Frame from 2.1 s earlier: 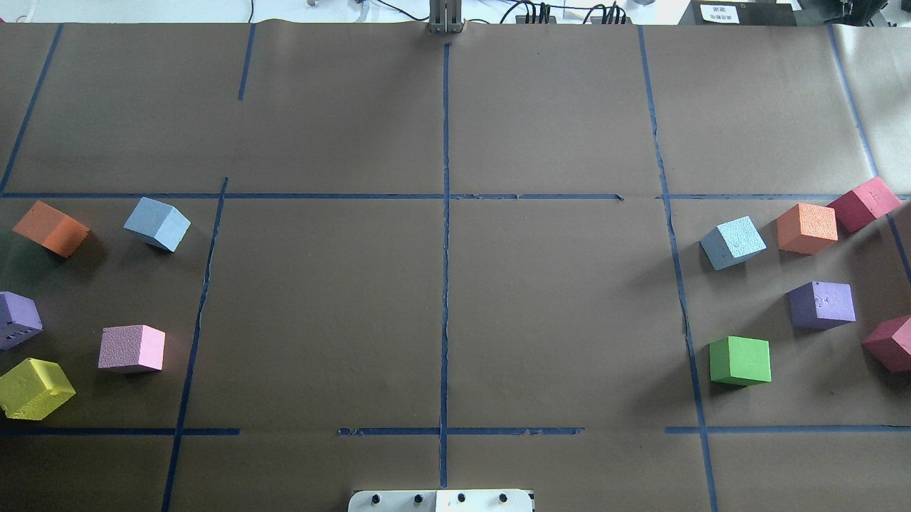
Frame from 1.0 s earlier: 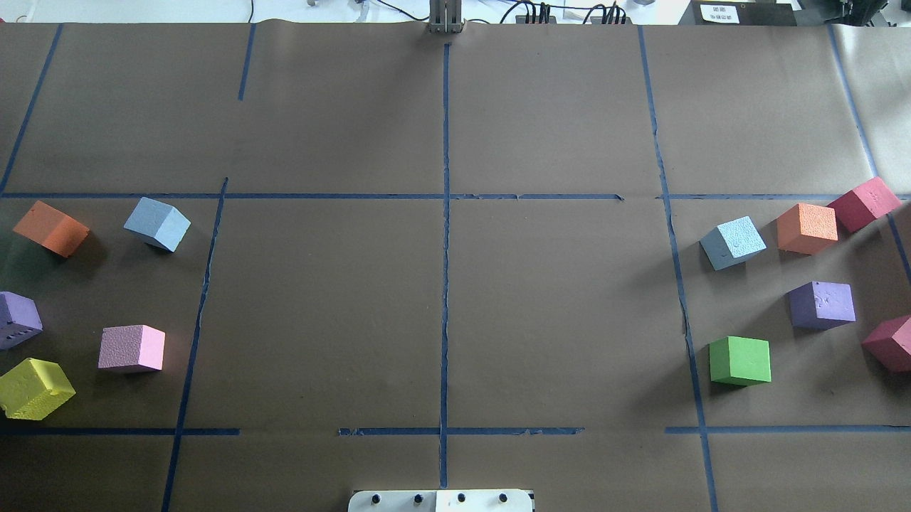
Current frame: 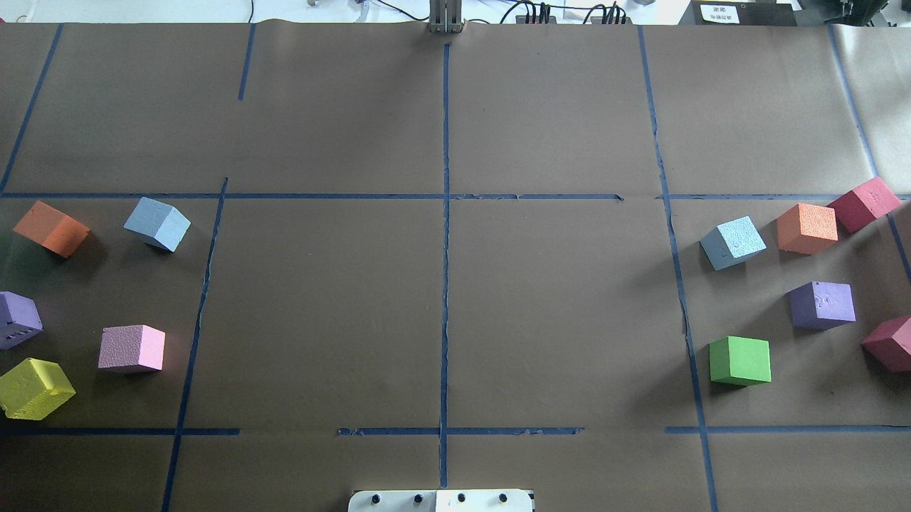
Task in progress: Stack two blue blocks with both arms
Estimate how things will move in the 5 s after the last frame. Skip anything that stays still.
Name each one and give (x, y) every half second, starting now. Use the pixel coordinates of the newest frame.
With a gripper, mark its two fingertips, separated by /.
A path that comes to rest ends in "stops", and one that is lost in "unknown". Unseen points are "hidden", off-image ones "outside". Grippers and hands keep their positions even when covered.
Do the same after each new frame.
light blue block: (733, 243) (733, 243) (733, 243) (733, 243) (733, 243) (733, 243) (726, 233) (687, 208) (581, 212) (486, 240) (450, 254)
robot's right gripper: outside outside (782, 165)/(832, 161) (742, 207)/(790, 200) (718, 237)/(765, 226) (711, 252)/(756, 241) (712, 249)/(741, 241) (672, 212)/(703, 205) (558, 215)/(591, 212) (459, 243)/(492, 243) (431, 258)/(463, 257)

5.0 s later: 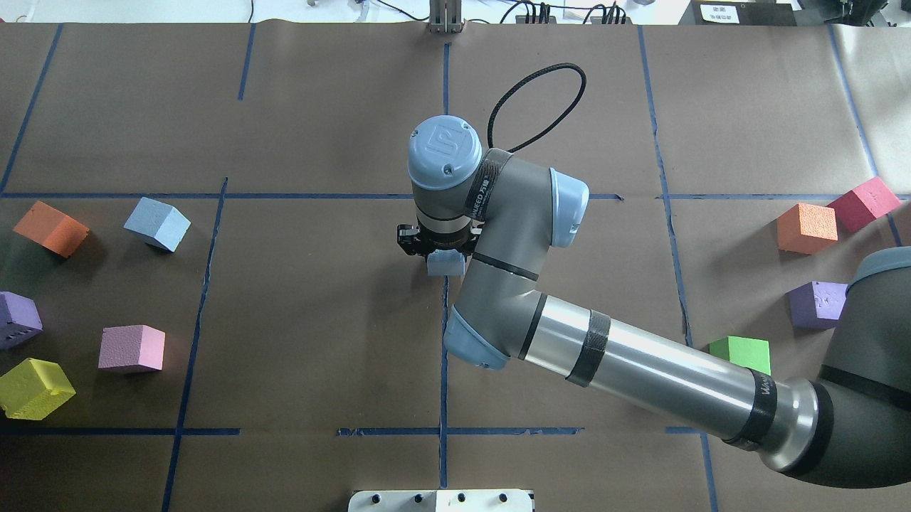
robot's left gripper: outside outside outside outside outside (21, 144)/(71, 164) (105, 186)/(153, 204) (114, 206)/(161, 221) (132, 225)/(178, 239) (144, 223)/(188, 237) (160, 224)/(186, 232)
robot's right gripper: (431, 258)/(463, 258) (426, 260)/(465, 259) (414, 240)/(468, 241) (430, 190)/(496, 197) (523, 141)/(593, 146) (655, 103)/(723, 102) (765, 95)/(830, 87) (832, 104)/(896, 92) (856, 109)/outside (889, 106)/outside (904, 107)/outside

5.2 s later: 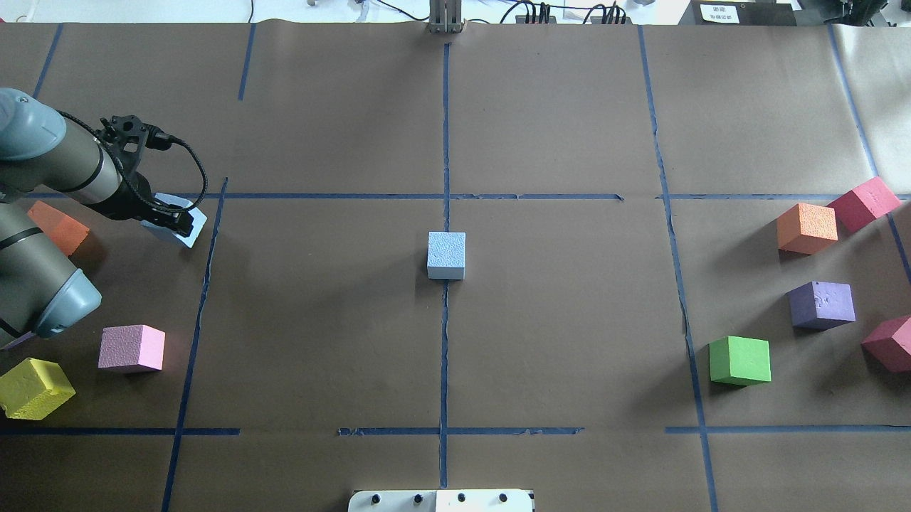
light blue block: (174, 220) (236, 197) (368, 200) (393, 212) (418, 225) (443, 237) stops
robot's left gripper: (164, 221)/(190, 229) (216, 191)/(247, 196) (356, 201)/(389, 200) (410, 218)/(443, 217) (419, 232)/(450, 232) (429, 237)/(460, 237) (430, 243)/(462, 242) (419, 242)/(474, 241) (406, 219)/(467, 217) (273, 174)/(338, 178) (90, 121)/(152, 136)

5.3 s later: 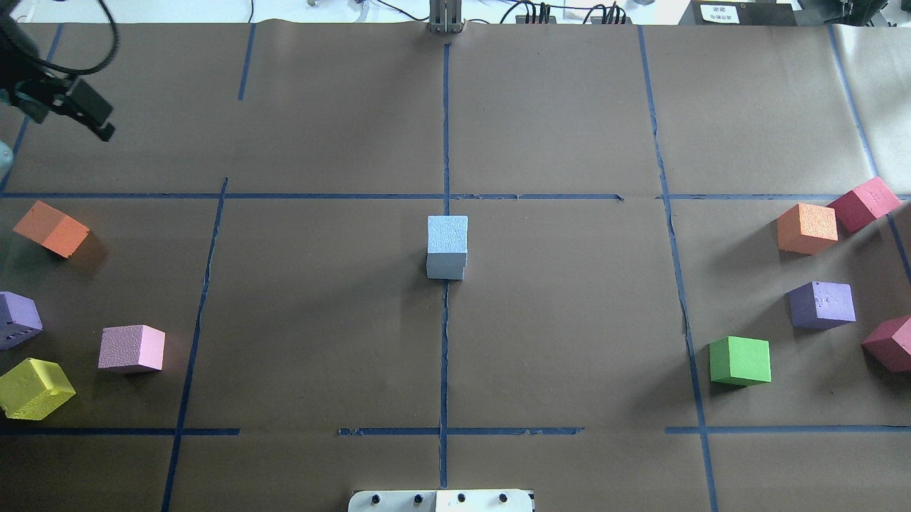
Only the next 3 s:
robot's left gripper: outside/(32, 137) outside outside outside stops

